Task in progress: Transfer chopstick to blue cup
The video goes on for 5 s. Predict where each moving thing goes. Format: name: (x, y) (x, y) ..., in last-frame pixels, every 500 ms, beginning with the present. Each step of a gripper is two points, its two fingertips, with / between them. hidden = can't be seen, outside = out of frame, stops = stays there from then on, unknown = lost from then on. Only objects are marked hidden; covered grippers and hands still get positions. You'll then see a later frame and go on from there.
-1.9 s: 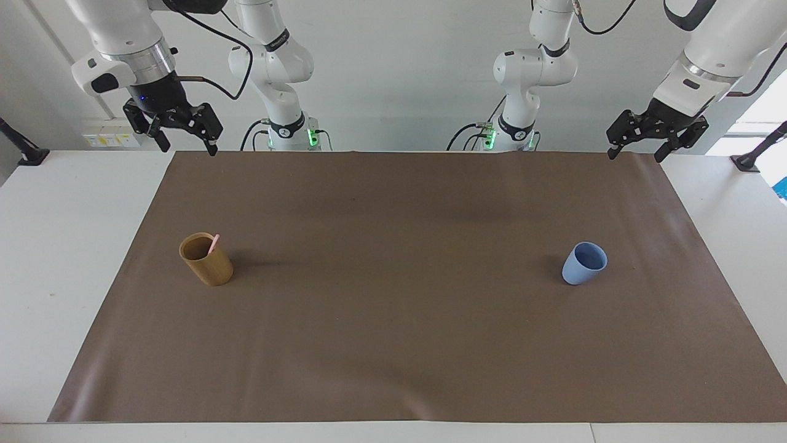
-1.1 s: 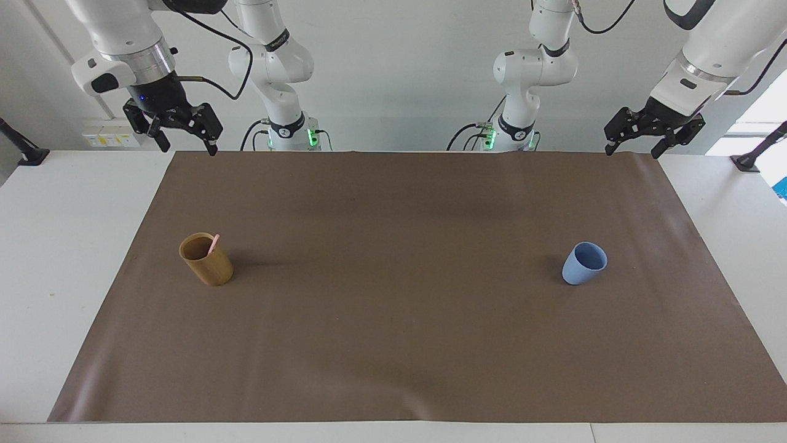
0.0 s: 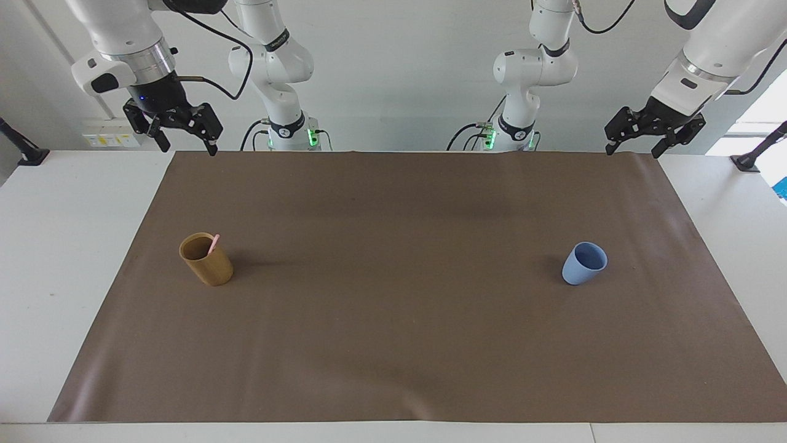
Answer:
blue cup: (584, 263) (584, 263) (584, 263) (584, 263) (584, 263) (584, 263) (583, 262) (527, 259) (445, 242) (397, 230) (384, 231)
robot's left gripper: (612, 152)/(655, 154) (614, 153)/(658, 156) (631, 183)/(672, 183) (627, 218)/(666, 218) (601, 248)/(636, 248) (591, 257)/(622, 257) (601, 261)/(603, 261) (546, 258)/(548, 258) (457, 239)/(459, 239) (405, 223)/(406, 223) (392, 225)/(396, 225)
robot's right gripper: (167, 149)/(212, 152) (167, 149)/(212, 152) (167, 149)/(212, 152) (162, 148)/(206, 152) (162, 148)/(206, 152) (162, 148)/(206, 152) (161, 149)/(205, 153) (161, 149)/(205, 153) (157, 149)/(201, 153) (156, 158)/(202, 157) (167, 170)/(214, 161)

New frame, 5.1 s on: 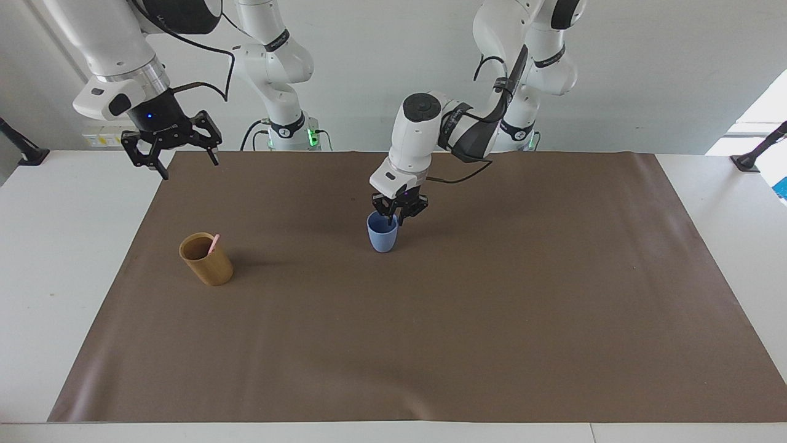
pink chopstick: (210, 252) (210, 252) (210, 252) (210, 252) (210, 252) (209, 252) (207, 250) (210, 236) (230, 193) (323, 190) (382, 201)
robot's left gripper: (389, 225)/(398, 225) (385, 217)/(420, 220) (478, 209)/(516, 212) (544, 193)/(585, 196) (591, 155)/(636, 158) (592, 149)/(636, 153) (605, 150)/(648, 152) stops
robot's right gripper: (168, 176)/(214, 163) (164, 214)/(198, 186) (190, 236)/(216, 207) (194, 253)/(221, 224) (211, 254)/(227, 236) (217, 248)/(220, 244) (212, 245)/(214, 242) (206, 230)/(208, 227) (216, 176)/(220, 173) (330, 184)/(334, 181) (400, 195)/(402, 192)

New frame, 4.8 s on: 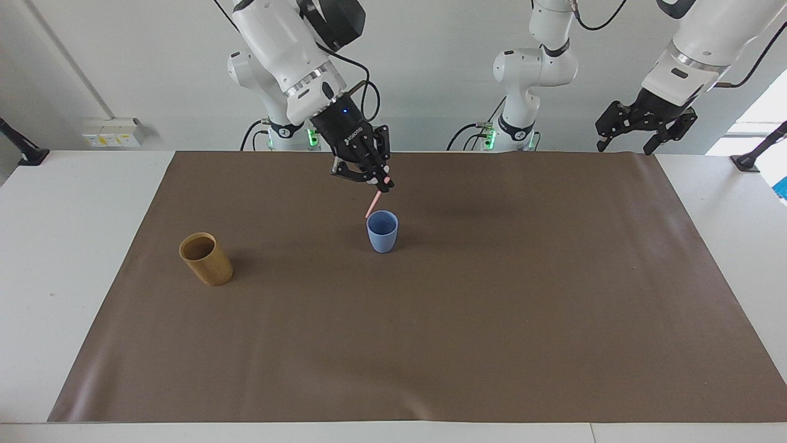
pink chopstick: (376, 198) (392, 207) (395, 215) (391, 220) (388, 222) (392, 227) stops
robot's right gripper: (385, 190)/(388, 187) (410, 202)/(412, 199) (408, 210)/(410, 208) (407, 212)/(409, 209) (404, 216)/(408, 212) (391, 223)/(413, 200) (374, 227)/(403, 202) (302, 225)/(341, 202) (237, 192)/(285, 184) (188, 165)/(235, 167) (180, 152)/(223, 158)

